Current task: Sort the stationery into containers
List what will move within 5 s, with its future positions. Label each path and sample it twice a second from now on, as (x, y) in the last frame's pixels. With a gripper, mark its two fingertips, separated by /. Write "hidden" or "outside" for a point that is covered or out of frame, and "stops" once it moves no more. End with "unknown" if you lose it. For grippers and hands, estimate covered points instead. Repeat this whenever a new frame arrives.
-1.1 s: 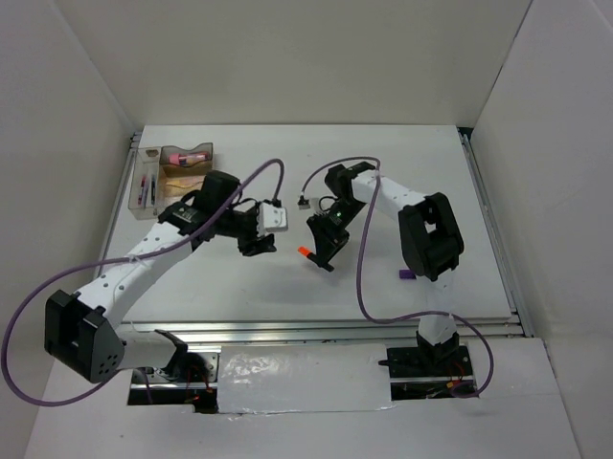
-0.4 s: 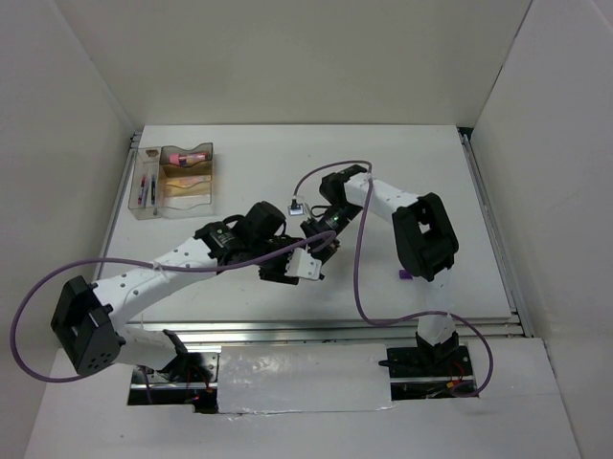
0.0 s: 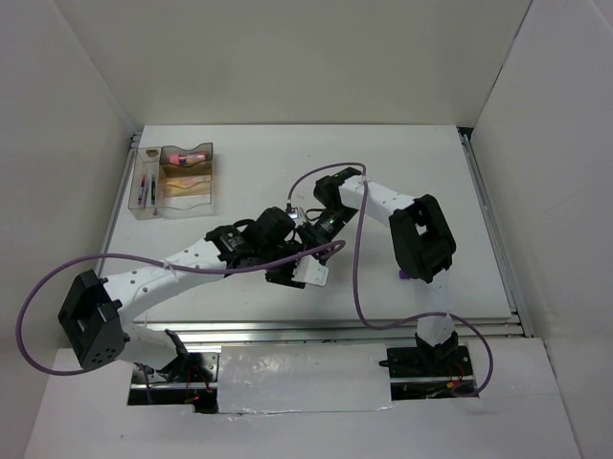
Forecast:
purple-capped black highlighter: (419, 273) (419, 273) (419, 273) (419, 273) (419, 273) (419, 273) (419, 273) (419, 273) (420, 276) (373, 251) (328, 276)
robot's left gripper: (301, 263)/(296, 280) (300, 269)/(299, 273) (260, 244)/(260, 248) (189, 191)/(190, 195) (177, 196)/(177, 199) (175, 181)/(176, 192) (177, 175)/(181, 187) (198, 181)/(204, 193) (206, 186)/(211, 197) (217, 193)/(222, 205) (277, 248)/(273, 263)
robot's right gripper: (306, 277)/(307, 276) (306, 280)/(313, 277) (340, 231)/(351, 229) (388, 206)/(410, 198) (409, 239)/(431, 229) (408, 276)/(426, 255) (412, 289)/(424, 263) (415, 289)/(422, 265) (415, 285)/(420, 268) (380, 258)/(383, 252) (321, 281)/(322, 278)

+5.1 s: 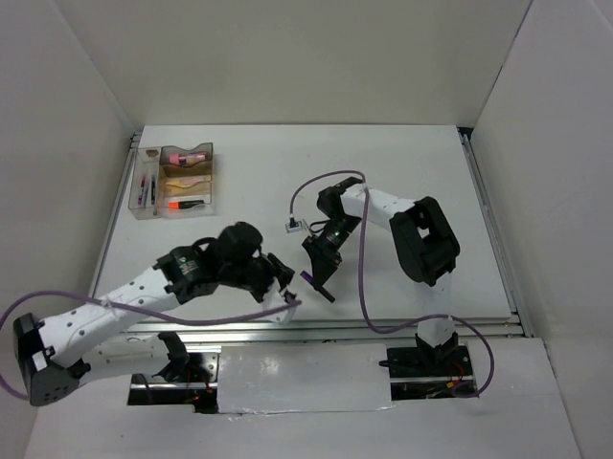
purple-capped black highlighter: (317, 286) hidden hidden hidden hidden hidden hidden hidden (187, 210) stops
robot's left gripper: (294, 273)/(288, 286) (314, 302)/(305, 313) (325, 293)/(317, 304) (324, 299)/(323, 301) (320, 303)/(319, 305) (262, 237)/(262, 239) (194, 180)/(194, 182) (189, 191)/(189, 193) (185, 174)/(188, 187) (119, 113)/(154, 138) (157, 214)/(187, 222)
robot's right gripper: (315, 289)/(316, 286) (312, 293)/(313, 292) (311, 294)/(312, 293) (311, 293)/(312, 292) (313, 288)/(317, 283) (352, 235)/(357, 233) (360, 236)/(367, 234) (364, 235)/(371, 234) (365, 236)/(372, 235) (405, 203)/(431, 189) (423, 229)/(460, 223)

